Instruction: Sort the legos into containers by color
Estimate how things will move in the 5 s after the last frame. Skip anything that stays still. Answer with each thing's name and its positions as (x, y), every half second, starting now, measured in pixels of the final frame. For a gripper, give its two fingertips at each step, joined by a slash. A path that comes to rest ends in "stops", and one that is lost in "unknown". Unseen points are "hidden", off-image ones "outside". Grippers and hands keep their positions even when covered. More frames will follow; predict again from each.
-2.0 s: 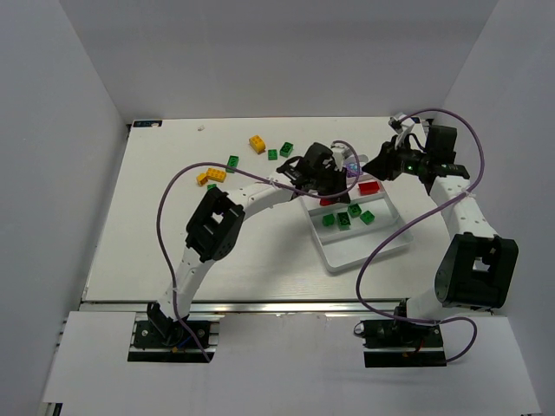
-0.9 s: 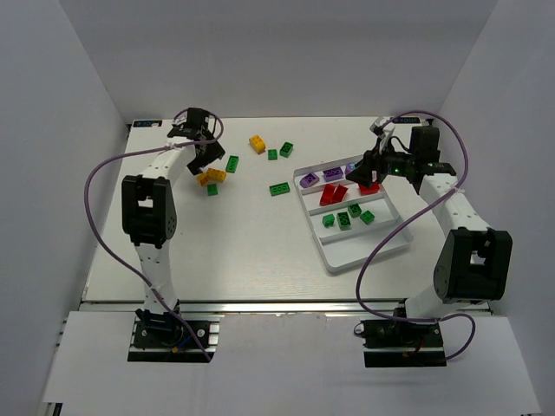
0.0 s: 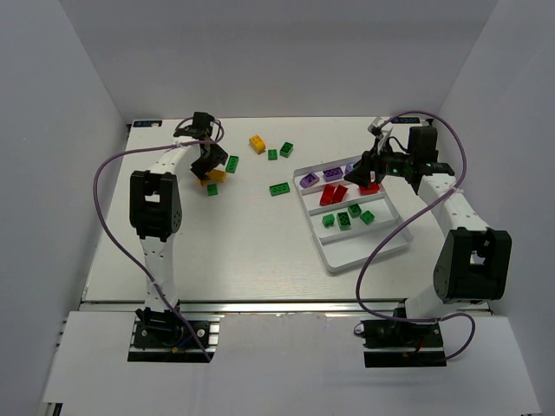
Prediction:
small green square brick: (212, 189) (212, 192) (213, 192) (218, 194) (244, 199) (295, 202) (318, 211) (318, 220) stops
robot's left gripper: (208, 179)/(221, 166) (200, 191)/(216, 181) (202, 197)/(216, 190) (210, 192)/(217, 188) (246, 192)/(253, 189) (307, 200)/(313, 199) (314, 209)/(323, 209) (282, 205)/(282, 205) (215, 218)/(231, 211) (197, 228)/(215, 217) (194, 232)/(212, 220)
robot's right gripper: (344, 176)/(353, 166) (344, 179)/(353, 169) (344, 179)/(352, 169) (344, 179)/(352, 169) (344, 179)/(352, 169) (344, 179)/(352, 169) (344, 178)/(352, 168) (314, 176)/(322, 165) (285, 192)/(282, 168) (276, 200)/(269, 180) (275, 197)/(271, 181)

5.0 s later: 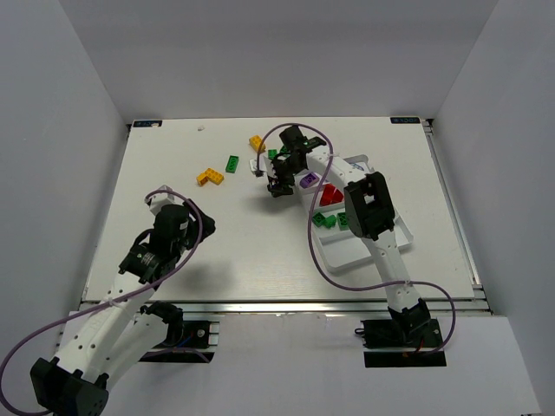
long green brick: (279, 189) (280, 190) hidden hidden (379, 202) (379, 206) (377, 209) stops
robot's left gripper: (194, 232)/(212, 220) (195, 231)/(213, 219) (202, 221)/(224, 211) (203, 193)/(230, 187) (202, 178)/(227, 175) (213, 164)/(236, 163) (223, 158)/(243, 159) (227, 161)/(242, 163) (231, 169)/(239, 170) (289, 181)/(296, 184) (337, 196)/(344, 200)
robot's right gripper: (274, 197)/(270, 180) (276, 196)/(274, 189) (274, 202)/(273, 194) (347, 194)/(353, 188) (370, 200)/(378, 196) (363, 200)/(382, 189) (364, 179)/(368, 175) (360, 181)/(365, 176) stops

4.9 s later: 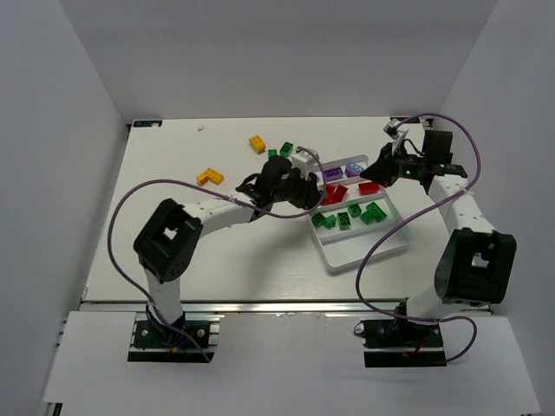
robot's left gripper: (317, 196)/(323, 200) (345, 202)/(352, 206) (344, 202)/(356, 209) (323, 197)/(323, 197) (257, 179)/(271, 178) (235, 204)/(250, 201) (227, 205)/(243, 200) (241, 192)/(258, 188) (263, 171)/(279, 169) (264, 161)/(279, 158) (269, 154)/(276, 153)
robot's right gripper: (360, 174)/(360, 174) (362, 178)/(362, 178) (363, 177)/(363, 177) (361, 174)/(361, 174) (321, 153)/(328, 149) (285, 145)/(304, 146) (273, 142)/(292, 144) (282, 144)/(296, 132) (322, 130)/(324, 128) (330, 135)/(332, 134) (332, 135)/(334, 134)

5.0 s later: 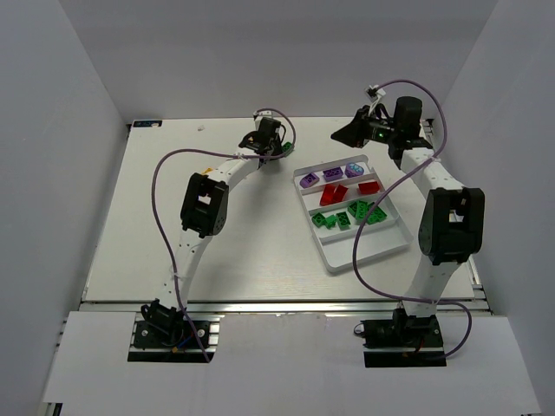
robot's left gripper: (267, 155)/(277, 153) (263, 167)/(271, 166) (292, 181)/(300, 182) (332, 206)/(338, 208) (341, 209)/(351, 213) (303, 183)/(310, 184) (272, 151)/(289, 153) (270, 154)/(289, 159) (273, 149)/(292, 154) (276, 144)/(288, 147) (278, 151)/(286, 153)
robot's right gripper: (332, 135)/(334, 134) (332, 137)/(334, 136) (336, 149)/(338, 147) (354, 152)/(358, 149) (358, 158)/(363, 155) (359, 164)/(363, 161) (359, 165)/(363, 161) (362, 164)/(366, 160) (365, 163)/(370, 159) stops

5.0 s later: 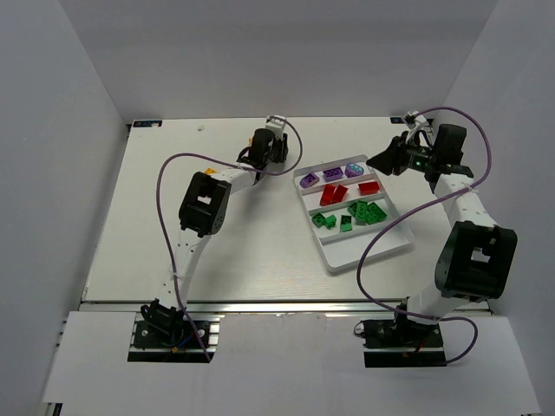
chunky green brick: hidden hidden hidden hidden (355, 213) (361, 220) stops
long yellow brick: (214, 176) hidden (214, 176) (214, 176) (214, 176) (214, 176) hidden (214, 176) (215, 177) (223, 176) (253, 183)
robot's left gripper: (279, 148)/(287, 150) (279, 137)/(288, 139) (332, 196)/(338, 201) (349, 202)/(355, 207) (351, 199)/(361, 207) (303, 170)/(308, 171) (216, 183)/(236, 167) (208, 183)/(223, 169) (210, 184)/(220, 174) (219, 178)/(226, 172) (289, 192)/(296, 191)
robot's right gripper: (367, 161)/(372, 158) (368, 160)/(370, 160) (369, 164)/(370, 163) (371, 164)/(373, 163) (371, 164)/(374, 163) (370, 164)/(373, 162) (351, 172)/(355, 170) stops

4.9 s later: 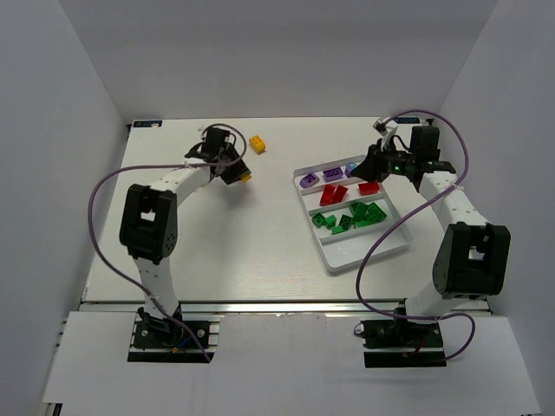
long yellow brick: (242, 174) (281, 203) (321, 232) (338, 249) stops
robot's left gripper: (242, 177)/(250, 172) (312, 221)/(318, 225) (333, 239)/(338, 244) (331, 236)/(340, 246) (281, 190)/(283, 191) (197, 206)/(218, 193) (191, 218)/(211, 203) (189, 220)/(210, 205) (187, 221)/(207, 205) (184, 222)/(204, 206) (182, 224)/(202, 207)
robot's right gripper: (351, 172)/(354, 169) (352, 172)/(355, 169) (355, 172)/(358, 169) (355, 174)/(359, 171) (342, 173)/(345, 170) (282, 157)/(297, 146) (256, 147)/(274, 139) (250, 152)/(267, 145) (255, 145)/(266, 141) stops

